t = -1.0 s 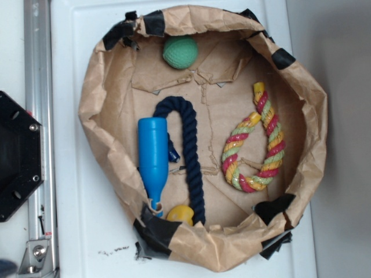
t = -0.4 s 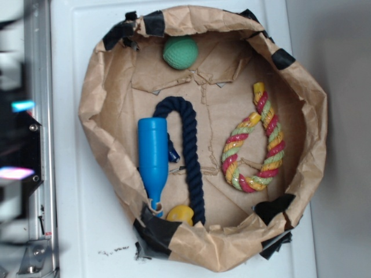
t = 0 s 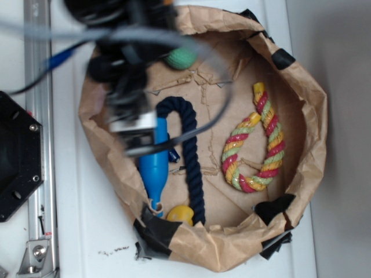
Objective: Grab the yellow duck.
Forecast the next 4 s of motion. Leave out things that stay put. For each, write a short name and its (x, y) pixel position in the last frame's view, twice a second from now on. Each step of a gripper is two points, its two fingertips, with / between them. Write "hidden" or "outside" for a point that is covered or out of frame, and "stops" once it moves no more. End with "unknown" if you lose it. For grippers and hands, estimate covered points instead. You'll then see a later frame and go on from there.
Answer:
yellow rubber duck: (180, 217) (180, 217) (180, 217) (181, 217) (181, 217) (183, 218) (185, 222) (184, 222) (194, 163)
blue plastic bottle: (153, 162) (153, 162) (153, 162) (151, 161) (148, 160) (155, 162) (174, 153) (172, 154) (138, 160)
navy blue rope: (183, 148) (183, 148) (183, 148) (183, 148) (184, 148) hidden hidden hidden (190, 150)
black robot gripper: (119, 90)/(133, 125) (138, 111)/(156, 153) (157, 133)/(178, 182) (170, 149)/(195, 201) (179, 162)/(209, 214) (183, 181)/(206, 230) (184, 209)/(197, 231) (183, 209)/(195, 232) (187, 149)/(200, 175)

